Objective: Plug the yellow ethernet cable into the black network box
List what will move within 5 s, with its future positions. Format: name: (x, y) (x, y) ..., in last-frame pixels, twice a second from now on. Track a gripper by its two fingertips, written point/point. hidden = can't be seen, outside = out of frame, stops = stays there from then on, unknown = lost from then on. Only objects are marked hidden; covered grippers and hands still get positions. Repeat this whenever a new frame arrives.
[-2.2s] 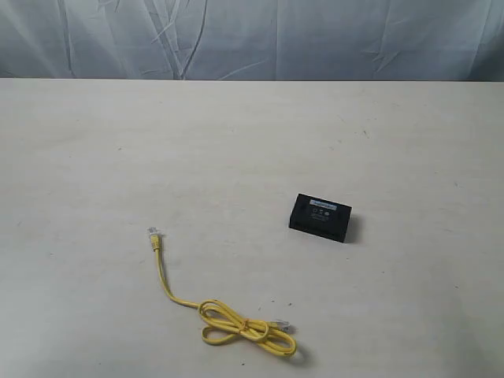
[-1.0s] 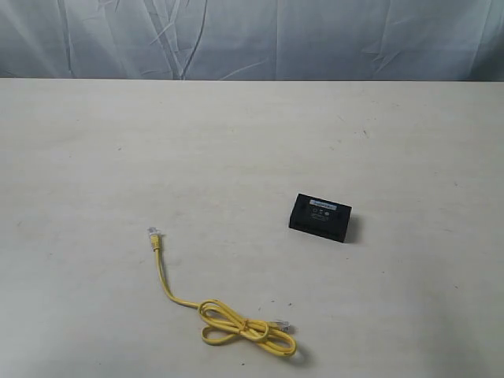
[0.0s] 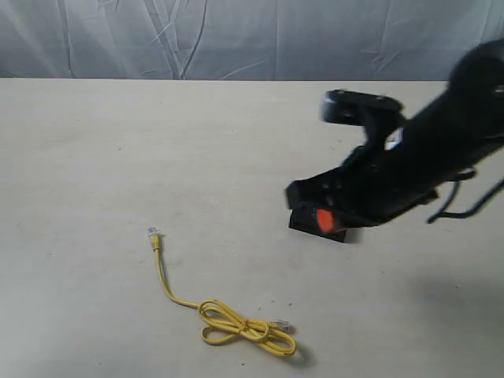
yellow ethernet cable: (230, 314) (230, 314) (230, 314) (230, 314) (231, 315) (242, 311) (287, 297) (385, 298) (450, 304) (454, 306) (449, 308)
robot's right gripper: (316, 227)/(316, 227) (162, 250)/(162, 250) (153, 257)/(153, 257) (154, 258)/(162, 254) (151, 268)/(174, 258) (162, 266)/(165, 265) (187, 259)/(189, 258) (333, 263)/(335, 262) (359, 270)/(361, 269) (377, 282)/(379, 281) (363, 281)/(365, 280)

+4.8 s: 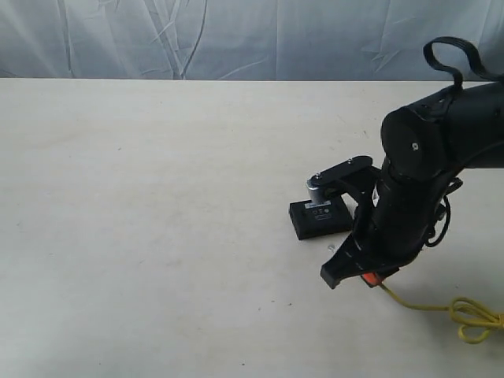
yellow ethernet cable: (457, 308) (438, 307) (438, 307) (437, 306) (437, 306) (444, 313) (439, 322) (435, 330) (435, 333) (432, 327) (432, 321)
robot's left gripper: outside outside outside outside outside (1, 89)/(1, 89) (177, 118)/(177, 118) (248, 162)/(249, 162) (294, 177)/(294, 177) (308, 184)/(309, 184) (305, 192)/(305, 192)
robot's right gripper: (368, 282)/(370, 280) (344, 273)/(346, 272) (343, 272)/(345, 271) (342, 271)/(344, 270) (342, 270)/(345, 269) (348, 282)/(350, 281) (345, 282)/(348, 282) (337, 293)/(339, 292) (341, 283)/(343, 283) (339, 275)/(342, 274) (342, 277)/(344, 276)

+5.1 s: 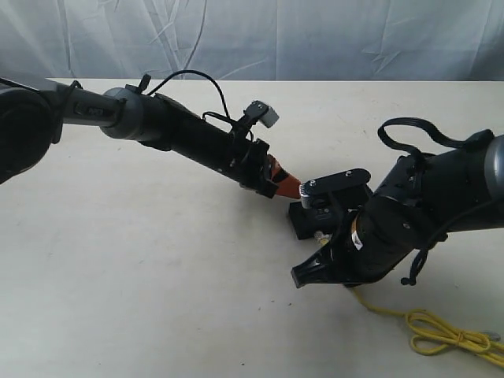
yellow ethernet cable: (432, 321) (430, 319) (431, 319) (433, 321) (432, 317) (436, 317) (443, 317) (438, 312) (436, 307) (439, 305) (437, 302)
black network box: (320, 217) (320, 215) (319, 215) (319, 215) (318, 213) (318, 210) (320, 210) (320, 209) (320, 209) (320, 208) (315, 207)
robot's right gripper: (340, 276)/(342, 275) (337, 276)/(340, 276) (336, 276)/(339, 275) (341, 277)/(344, 276) (342, 267)/(344, 266) (348, 270)/(350, 269) (355, 267)/(358, 266) (344, 260)/(346, 259) (350, 262)/(352, 261) (347, 262)/(349, 261) (344, 260)/(346, 259)

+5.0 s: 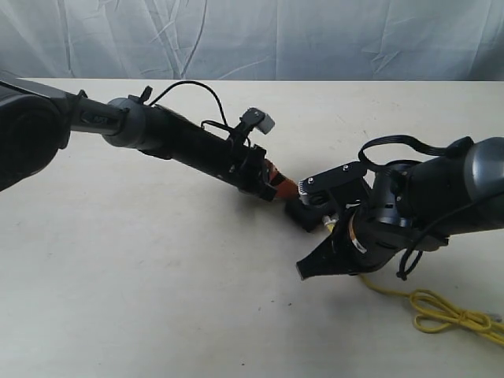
yellow ethernet cable: (437, 302) (449, 308) (429, 298) (430, 299) (437, 306) (430, 301) (428, 300) (427, 300) (427, 299) (431, 297) (436, 295)
robot's left gripper: (301, 197)/(301, 197) (290, 186)/(290, 186) (303, 187)/(303, 187) stops
robot's right gripper: (344, 260)/(346, 259) (353, 267)/(355, 266) (334, 263)/(336, 262) (337, 265)/(339, 264) (344, 265)/(346, 264) (333, 260)/(335, 259) (336, 257)/(338, 256) (334, 259)/(336, 258) (333, 258)/(335, 257) (336, 251)/(338, 250) (344, 253)/(346, 252)

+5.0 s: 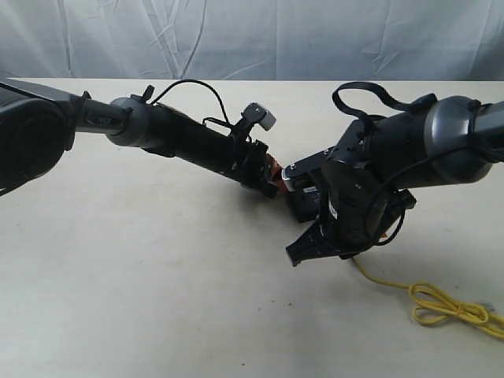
yellow ethernet cable: (436, 295) (433, 293) (435, 290) (435, 288) (434, 286) (432, 284) (434, 281) (434, 277) stops
robot's left gripper: (303, 189)/(303, 189) (303, 189)/(303, 189) (303, 189)/(303, 189) (291, 160)/(291, 160) (305, 162)/(305, 163) (314, 175)/(315, 175) stops
robot's right gripper: (344, 253)/(346, 252) (341, 249)/(343, 248) (344, 245)/(346, 244) (346, 250)/(348, 249) (345, 253)/(347, 252) (339, 244)/(341, 244) (342, 244)/(344, 244) (342, 245)/(343, 245) (342, 246)/(344, 245) (345, 241)/(347, 240) (345, 241)/(347, 240)

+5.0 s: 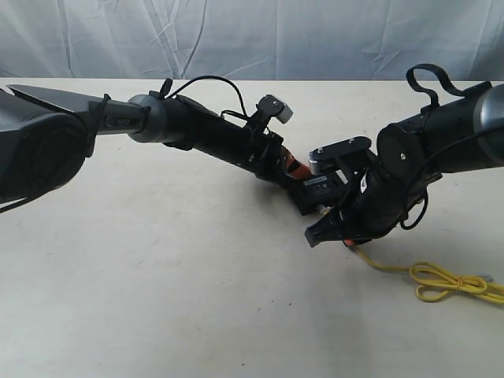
robot's left gripper: (315, 178)/(315, 178) (314, 181)/(315, 181) (309, 182)/(310, 182) (298, 179)/(298, 179) (229, 131)/(229, 131) (158, 130)/(158, 130) (82, 158)/(83, 158) (77, 155)/(77, 155) stops
robot's right gripper: (345, 241)/(347, 240) (346, 240)/(348, 240) (343, 236)/(345, 236) (327, 230)/(350, 224) (350, 198)/(351, 198) (479, 161)/(479, 161) outside outside outside outside outside

